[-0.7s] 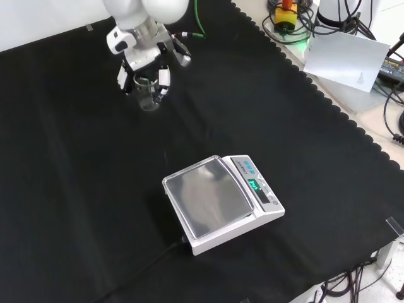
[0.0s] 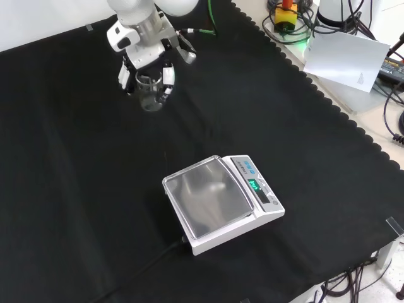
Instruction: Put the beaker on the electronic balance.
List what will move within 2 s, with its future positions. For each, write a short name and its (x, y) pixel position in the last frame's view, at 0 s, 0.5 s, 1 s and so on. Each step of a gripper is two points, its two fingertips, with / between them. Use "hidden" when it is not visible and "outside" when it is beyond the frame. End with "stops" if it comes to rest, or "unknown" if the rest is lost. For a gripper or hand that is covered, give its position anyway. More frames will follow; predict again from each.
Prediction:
clear glass beaker: (150, 91) (176, 122) (199, 149) (211, 167) (213, 178)
robot gripper: (131, 92)/(162, 100) (158, 128)/(193, 131) (183, 159)/(217, 157) (197, 181)/(229, 174) (199, 192)/(231, 184)

